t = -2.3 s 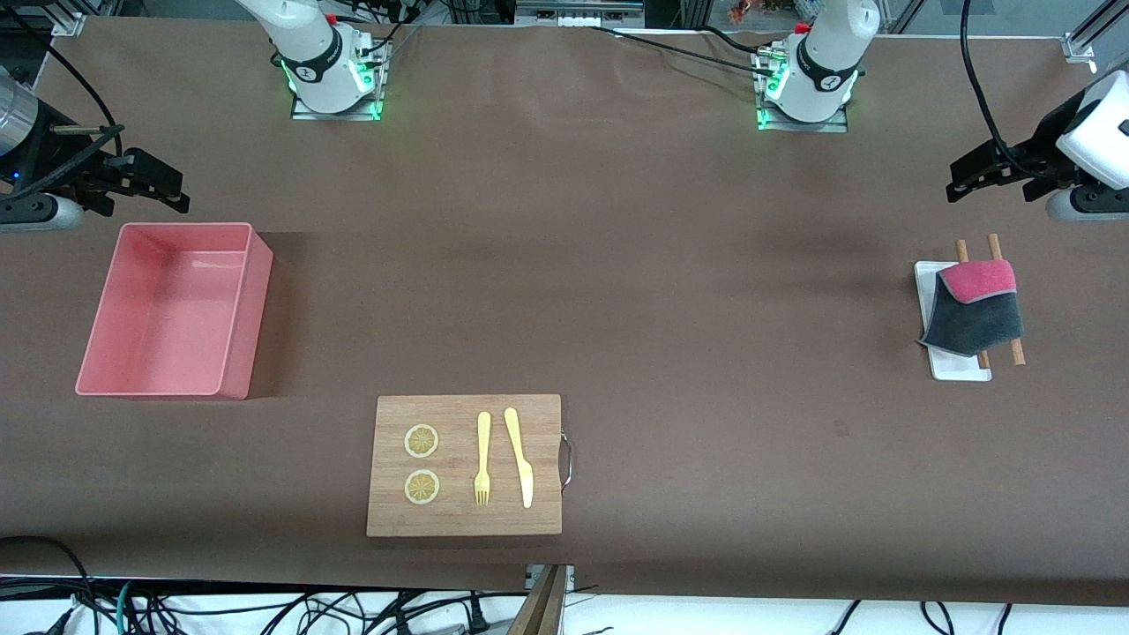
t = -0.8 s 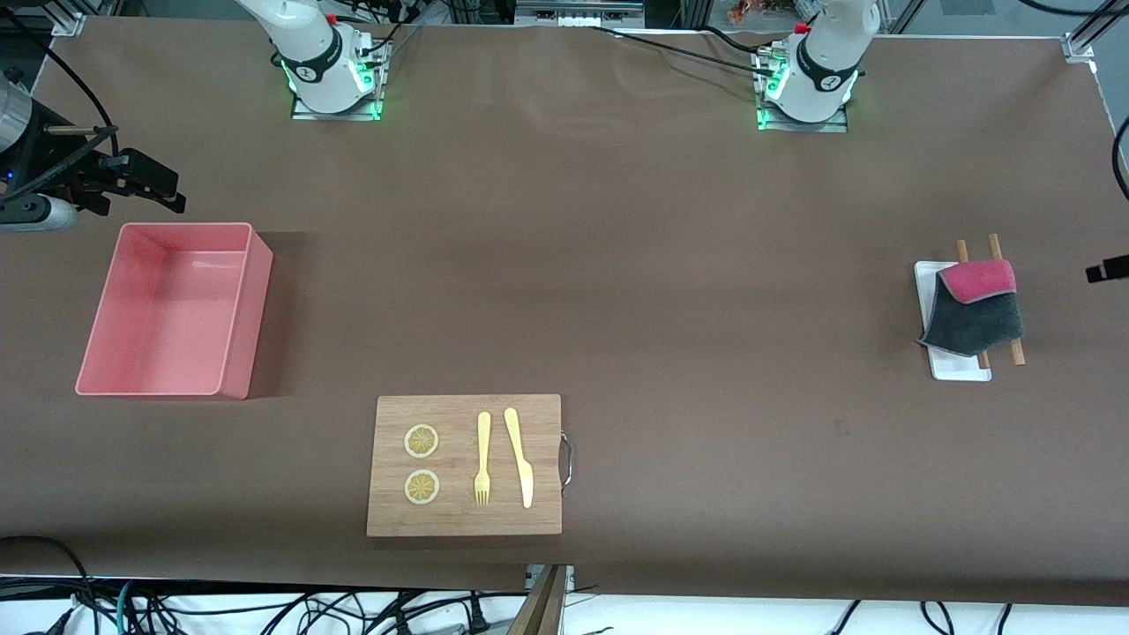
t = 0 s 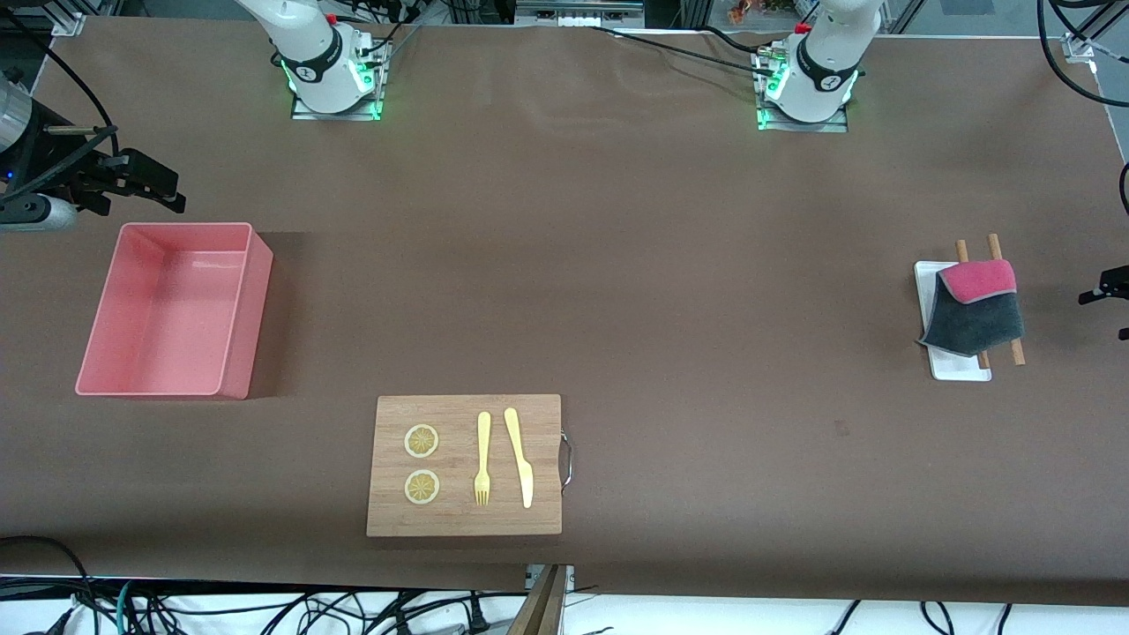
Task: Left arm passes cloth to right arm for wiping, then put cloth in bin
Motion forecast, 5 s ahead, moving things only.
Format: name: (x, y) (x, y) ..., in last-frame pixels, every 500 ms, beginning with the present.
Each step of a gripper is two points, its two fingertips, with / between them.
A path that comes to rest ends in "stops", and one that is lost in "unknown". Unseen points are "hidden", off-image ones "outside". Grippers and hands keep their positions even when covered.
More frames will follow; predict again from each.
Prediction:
pink and grey cloth: (974, 307) (974, 307) (974, 307) (982, 306) (994, 299) (956, 289) (866, 259) (774, 236) (697, 234) (621, 237) (587, 248)
robot's left gripper: (1083, 303)/(1121, 335) (1024, 284)/(1039, 327) (988, 297)/(995, 323) (1017, 320)/(1017, 321) (1084, 280)/(1084, 281) (1017, 245)/(1017, 246) (911, 199)/(912, 200) (842, 163)/(843, 163) (734, 138)/(734, 139) (604, 158)/(605, 158) (571, 166)/(572, 166)
robot's right gripper: (111, 209)/(180, 207) (110, 209)/(179, 207) (109, 209)/(178, 207) (109, 209)/(178, 207) (111, 211)/(180, 209) (151, 222)/(216, 217) (216, 216)/(259, 167) (318, 247)/(317, 180) (371, 277)/(360, 211) (431, 281)/(424, 219) (466, 265)/(458, 201)

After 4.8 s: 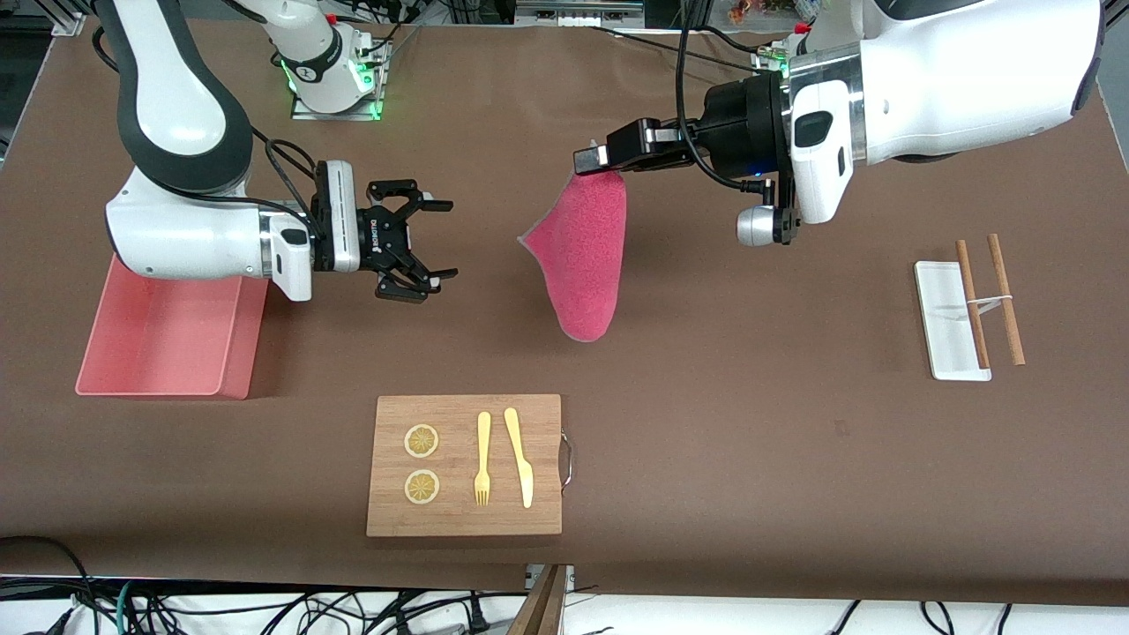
pink and grey cloth: (580, 249) (596, 247) (540, 249) (540, 249) (546, 250) (556, 254) (549, 247) (541, 244) (533, 242) (530, 239) (491, 258)
robot's left gripper: (576, 161)/(577, 161) (554, 167)/(554, 167) (511, 170)/(512, 170) (514, 174)/(515, 174) (513, 173)/(514, 173) (513, 173)/(514, 173) (512, 172)/(513, 172) (491, 152)/(492, 152) (491, 153)/(492, 153) (491, 152)/(492, 152) (485, 154)/(502, 153)
robot's right gripper: (459, 272)/(452, 210) (485, 245)/(475, 181) (526, 214)/(513, 149) (517, 225)/(508, 159) (465, 235)/(461, 168) (459, 245)/(458, 178) (469, 268)/(473, 201) (517, 265)/(525, 199) (520, 263)/(526, 223) (523, 246)/(523, 246) (512, 240)/(512, 240)

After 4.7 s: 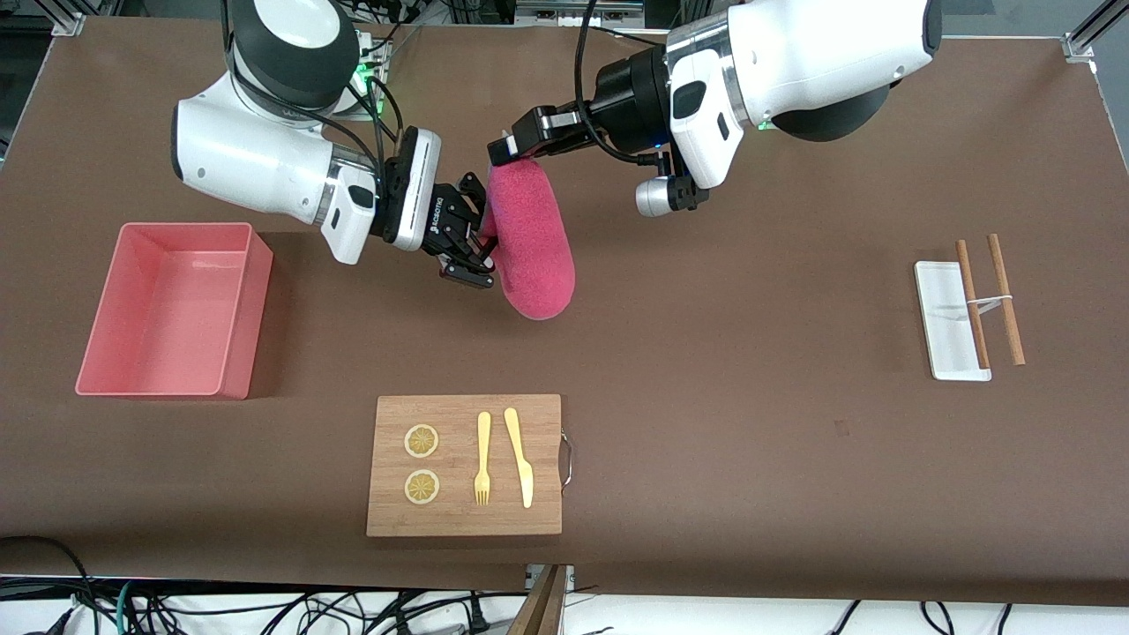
pink and grey cloth: (529, 240) (466, 271) (457, 260) (379, 256) (349, 270) (336, 288) (337, 307) (343, 316) (349, 319) (373, 326) (440, 314)
robot's left gripper: (491, 152)/(492, 152) (504, 169)/(531, 165) (733, 242)/(768, 224) (966, 319)/(1011, 301) (1000, 297)/(1059, 284) (950, 263)/(1018, 252) (928, 220)/(995, 218) (925, 211)/(997, 210) (911, 207)/(986, 209) (898, 204)/(974, 208) (881, 199)/(956, 204)
robot's right gripper: (523, 245)/(523, 245) (495, 230)/(495, 230) (421, 206)/(421, 206) (348, 212)/(348, 212) (308, 225)/(308, 225) (302, 244)/(302, 244) (309, 268)/(309, 268) (324, 293)/(324, 293) (337, 301)/(337, 301) (416, 298)/(416, 298) (503, 289)/(503, 289)

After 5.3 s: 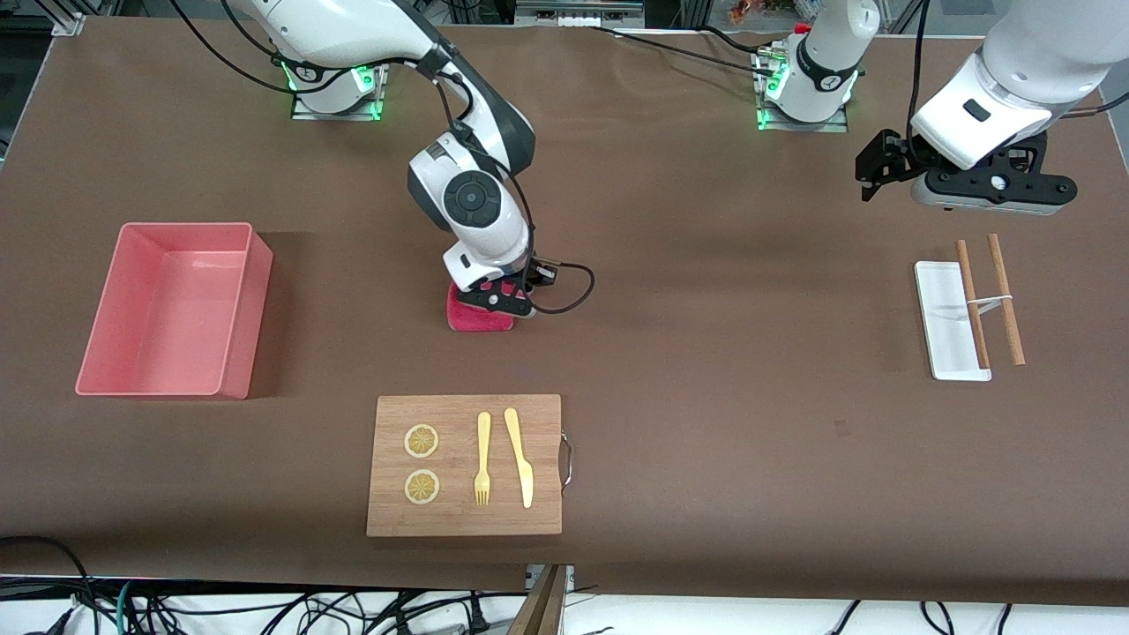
pink and grey cloth: (478, 307) (469, 303) (406, 318) (331, 305) (245, 277) (182, 245) (184, 260) (224, 280) stops
robot's left gripper: (866, 195)/(942, 202) (864, 194)/(939, 202) (866, 194)/(942, 202) (870, 195)/(946, 202) (876, 195)/(953, 202) (866, 203)/(939, 210) (854, 216)/(925, 225) (847, 227)/(917, 236) stops
robot's right gripper: (528, 285)/(528, 285) (453, 308)/(453, 308) (371, 312)/(371, 312) (290, 285)/(290, 285) (215, 231)/(215, 231) (122, 198)/(122, 198) (110, 221)/(123, 217) (70, 233)/(129, 217) (66, 208)/(134, 199) (74, 156)/(142, 154) (72, 147)/(142, 145)

